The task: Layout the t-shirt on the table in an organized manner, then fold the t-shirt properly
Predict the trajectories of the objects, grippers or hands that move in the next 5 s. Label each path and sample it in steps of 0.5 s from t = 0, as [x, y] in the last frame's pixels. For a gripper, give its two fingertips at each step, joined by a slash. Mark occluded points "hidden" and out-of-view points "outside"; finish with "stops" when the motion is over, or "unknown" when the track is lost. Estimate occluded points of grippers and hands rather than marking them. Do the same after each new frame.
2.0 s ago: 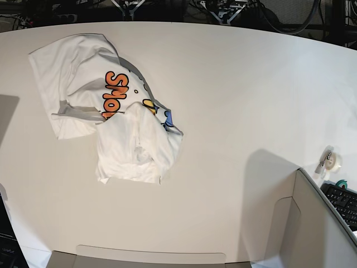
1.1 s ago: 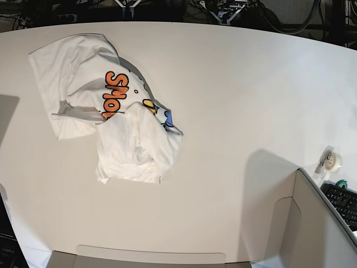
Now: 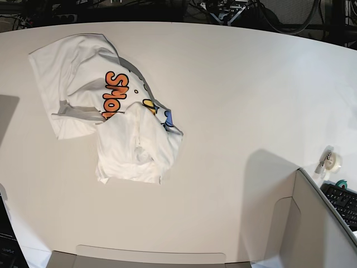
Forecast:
left gripper: outside outside outside [75, 17]/[78, 17] [68, 24]/[71, 24] [60, 42]/[62, 42] [57, 65]/[61, 65] [59, 97]/[70, 97] [93, 134]/[105, 131] [127, 127]/[139, 121] [133, 129]/[146, 128]
right gripper: [223, 25]/[226, 25] [223, 25]/[226, 25] [227, 24]/[230, 24] [233, 22]/[235, 22] [245, 25]/[248, 25] [247, 42]/[250, 42] [218, 49]/[222, 51] [222, 59]/[227, 62] [231, 85]/[242, 91] [238, 86]/[249, 92] [238, 85]/[249, 92]

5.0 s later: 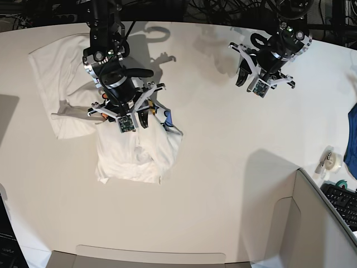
white printed t-shirt: [108, 109] [108, 109] [108, 109] [108, 109] [113, 107] [115, 107] [116, 105] [117, 104] [118, 103] [114, 99] [89, 78]
left gripper: [133, 129]/[146, 128] [103, 129]/[115, 133] [124, 132]/[138, 137] [131, 128]/[144, 132] [152, 130]/[159, 132] [159, 131]/[163, 132] [176, 154]/[181, 154] [176, 156]/[181, 156] [165, 144]/[169, 144] [108, 124]/[111, 124] [93, 71]/[96, 70]
right gripper: [238, 85]/[249, 92] [240, 84]/[250, 90] [239, 82]/[250, 87] [239, 82]/[250, 87] [239, 82]/[250, 88] [238, 82]/[249, 87] [240, 82]/[249, 87] [255, 95]/[263, 99] [278, 117]/[285, 119] [272, 128]/[279, 131] [230, 144]/[242, 150]

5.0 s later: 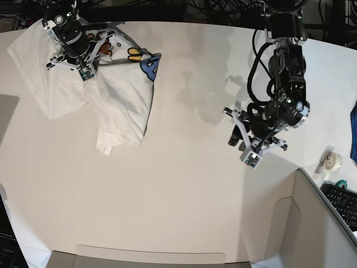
white printed t-shirt: [89, 78] [104, 72] [111, 69] stops
left gripper: [93, 71]/[96, 70] [116, 67]/[119, 66] [125, 65]/[129, 65] stops
right gripper: [230, 144]/[242, 150] [178, 137]/[188, 144] [152, 131]/[161, 138] [146, 131]/[154, 139] [140, 136]/[150, 144] [133, 137]/[144, 146] [123, 126]/[132, 134] [121, 132]/[131, 139] [137, 137]/[147, 143] [139, 127]/[148, 134] [141, 126]/[148, 133]

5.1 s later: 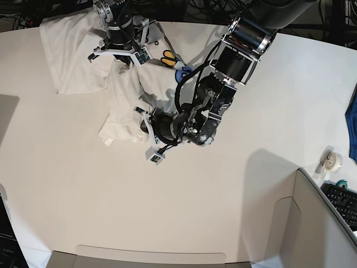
white printed t-shirt: [112, 68] [116, 75] [121, 82] [126, 88] [126, 88] [126, 88] [126, 88] [141, 101] [170, 126] [206, 149] [214, 144]
left gripper: [126, 64]/[129, 64] [136, 76]/[140, 76] [147, 88]/[150, 88] [157, 100]/[160, 100] [158, 92]/[161, 92] [159, 89]/[162, 89] [160, 89]/[163, 89] [166, 107]/[170, 107] [178, 140]/[182, 139] [223, 175]/[230, 172] [223, 144]/[229, 141]
right gripper: [141, 126]/[148, 133] [145, 135]/[153, 142] [148, 144]/[159, 150] [152, 152]/[164, 159] [150, 153]/[162, 158] [155, 154]/[165, 159] [162, 149]/[168, 154] [190, 172]/[194, 175] [239, 220]/[242, 222] outside [287, 186]/[292, 187]

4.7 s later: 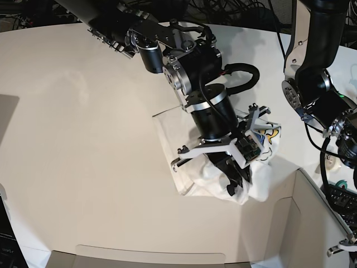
white printed t-shirt: [216, 152] [212, 140] [210, 139] [209, 139] [207, 139] [203, 139] [200, 140] [199, 140] [200, 140] stops
left gripper: [240, 187]/[250, 183] [211, 116]/[215, 114] [199, 101]/[203, 100] [187, 87]/[191, 86] [178, 76]/[181, 75] [179, 76]/[183, 75] stops
right gripper: outside [287, 186]/[292, 187] [255, 161]/[259, 164] [223, 136]/[226, 142] [196, 118]/[199, 124] [190, 122]/[193, 129] [184, 126]/[187, 133] [171, 123]/[175, 131] [191, 128]/[195, 136] [208, 130]/[211, 138] [200, 132]/[203, 140]

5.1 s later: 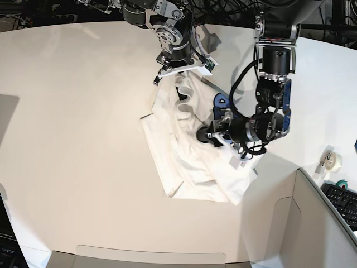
white printed t-shirt: [202, 140] [200, 138] [200, 138] [201, 142] [201, 145] [227, 156] [270, 172] [301, 181] [315, 179] [320, 177] [269, 172]
left gripper: [181, 74]/[184, 73] [180, 73]/[184, 72] [180, 73]/[184, 72] [182, 94]/[185, 93] [183, 115]/[187, 113] [207, 138]/[211, 135] [245, 162]/[250, 158] [283, 174]/[290, 169] [323, 168]/[330, 163] [300, 176]/[306, 172] [217, 158]/[221, 156]
right gripper: [197, 133]/[200, 141] [172, 129]/[173, 134] [172, 129]/[173, 134] [198, 152]/[200, 156] [224, 174]/[226, 179] [265, 204]/[268, 208] [316, 238]/[319, 242] [346, 259]/[349, 263] outside outside outside

